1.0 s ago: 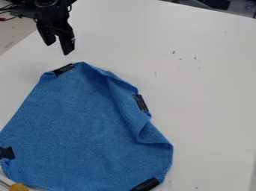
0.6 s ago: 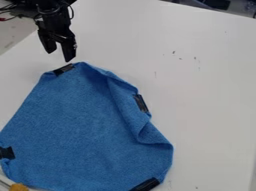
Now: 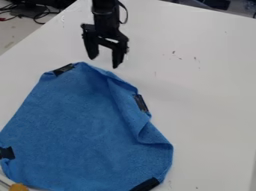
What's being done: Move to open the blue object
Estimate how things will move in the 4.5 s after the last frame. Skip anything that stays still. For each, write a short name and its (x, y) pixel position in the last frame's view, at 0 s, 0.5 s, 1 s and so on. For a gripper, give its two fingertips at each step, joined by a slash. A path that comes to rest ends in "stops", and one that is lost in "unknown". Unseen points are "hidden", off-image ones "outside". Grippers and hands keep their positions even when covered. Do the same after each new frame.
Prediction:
blue cloth: (83, 133) (83, 133) (83, 133) (83, 133) (83, 133) (84, 132) (94, 128) (103, 125) (109, 122) (114, 119)
black robot gripper: (92, 59)/(114, 68) (112, 74)/(138, 82) (119, 83)/(140, 89) (126, 92)/(142, 97) (132, 97)/(142, 100) (141, 96)/(144, 96) (162, 82)/(166, 83) (169, 83)/(175, 85) (168, 75)/(182, 80) (166, 67)/(189, 75)

